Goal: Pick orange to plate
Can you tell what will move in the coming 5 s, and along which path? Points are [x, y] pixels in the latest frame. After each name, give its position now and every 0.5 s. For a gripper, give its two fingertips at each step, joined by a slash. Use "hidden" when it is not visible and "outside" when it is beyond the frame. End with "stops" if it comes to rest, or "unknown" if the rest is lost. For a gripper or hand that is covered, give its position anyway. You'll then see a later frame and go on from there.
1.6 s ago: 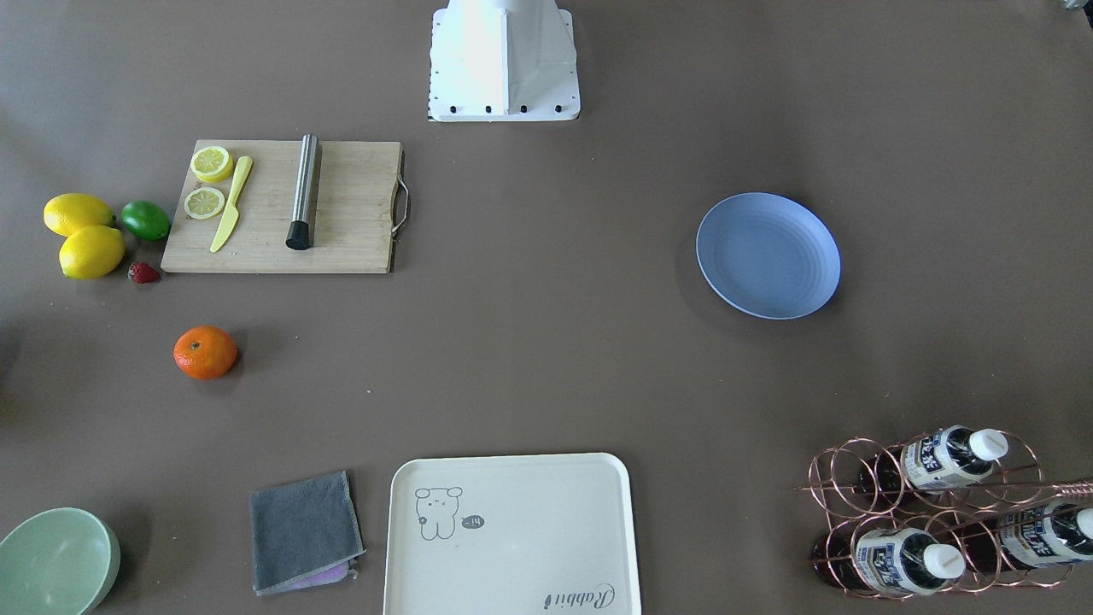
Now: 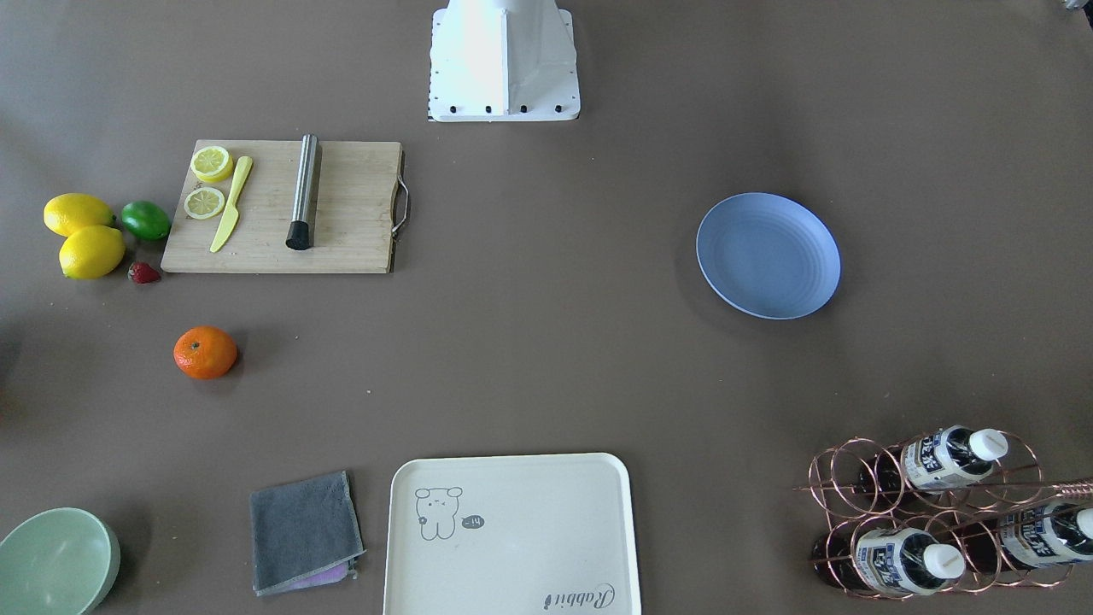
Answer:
blue plate: [768, 256] [768, 256] [768, 256] [768, 256] [768, 256] [763, 256] [751, 256] [739, 256] [696, 265] [596, 290] [549, 307]
robot's left gripper: outside outside outside [1066, 250]/[1006, 233] [926, 255]/[876, 244] [863, 252]/[820, 243] [855, 256]/[825, 250] [833, 255]/[827, 254] [785, 252]/[782, 251] [652, 285]/[649, 285] [595, 318]/[591, 317]

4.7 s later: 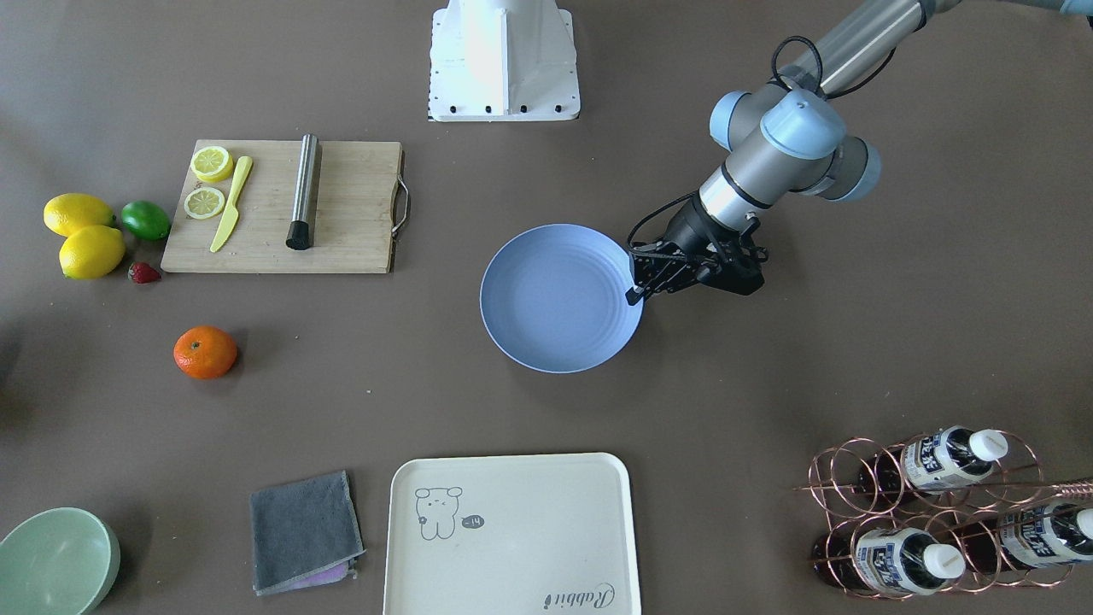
blue plate: [560, 299] [543, 311] [526, 323] [509, 335] stops
robot's left gripper: [626, 298]/[623, 298] [589, 321]/[586, 321] [640, 323]/[605, 316] [853, 300]/[800, 286] [1089, 262]/[1025, 244] outside outside outside stops
robot's right gripper: outside outside outside outside outside outside [39, 302]/outside [197, 350]/[129, 357] [228, 350]/[162, 357] [234, 353]/[169, 358] [239, 352]/[175, 357]

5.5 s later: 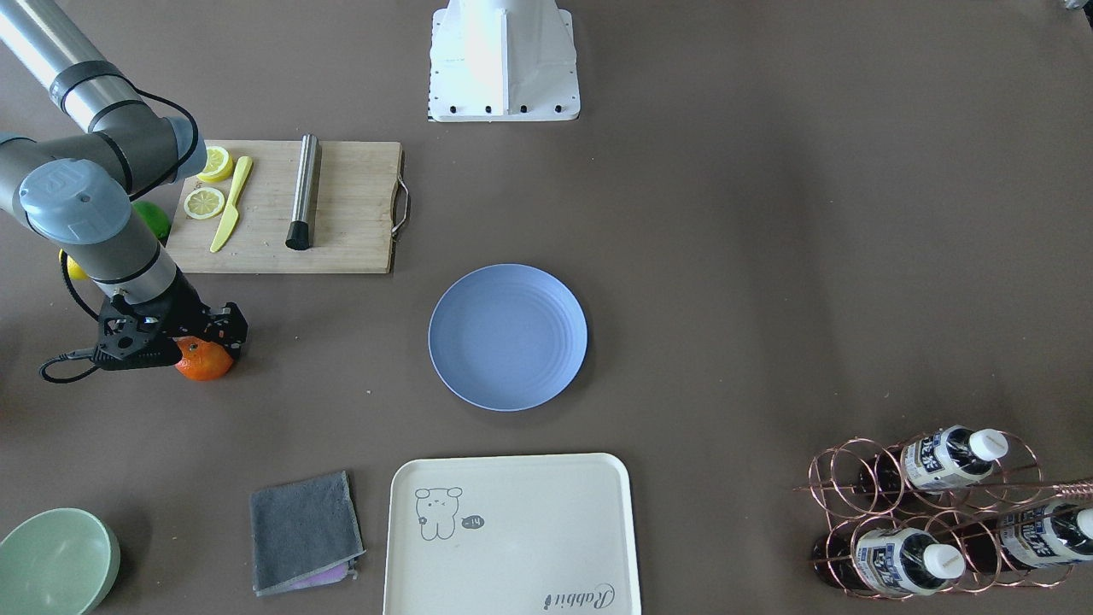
orange: [203, 354] [298, 344] [394, 334] [489, 324] [504, 324] [507, 327] stops
robot's right gripper: [242, 355]/[189, 359] [354, 331]/[301, 326] [492, 330]/[442, 317] [527, 335]/[481, 318] [529, 334]/[484, 318] [533, 340]/[486, 325] [487, 354]/[423, 339] [223, 347]/[145, 346] outside outside outside

